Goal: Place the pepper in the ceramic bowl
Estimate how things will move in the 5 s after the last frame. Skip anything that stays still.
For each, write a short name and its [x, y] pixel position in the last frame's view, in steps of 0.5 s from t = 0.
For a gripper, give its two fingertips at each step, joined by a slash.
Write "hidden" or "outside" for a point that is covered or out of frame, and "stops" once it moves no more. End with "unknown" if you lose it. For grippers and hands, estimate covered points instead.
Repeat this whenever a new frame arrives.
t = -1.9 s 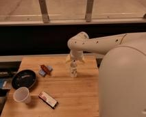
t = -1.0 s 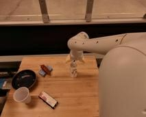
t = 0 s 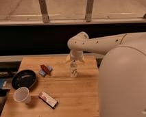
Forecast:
robot's right gripper: [68, 63]/[83, 62] [67, 59]/[82, 58] [56, 52]/[71, 48] [43, 54]/[57, 48] [40, 56]/[54, 50] [41, 60]/[53, 53] [40, 65]/[52, 58] [40, 69]/[52, 63] [40, 69]/[52, 63] [42, 70]/[53, 64] [43, 72]/[52, 67]

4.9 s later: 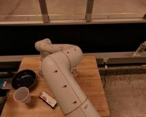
dark red pepper: hidden hidden hidden hidden hidden hidden hidden hidden [37, 65] [30, 68] [27, 71]
small blue-grey packet: [46, 71] [46, 71] [45, 70] hidden [46, 67] [47, 67] [49, 68] [49, 69] hidden hidden hidden
robot's right gripper: [43, 72]/[53, 66] [46, 71]/[50, 68] [48, 66]/[49, 66] [48, 64]/[49, 63] [48, 62]/[49, 62] [47, 62]/[48, 62] [46, 63]/[50, 61] [43, 64]/[48, 60] [31, 67]/[36, 63] [22, 72]/[26, 68] [19, 73]/[23, 69]

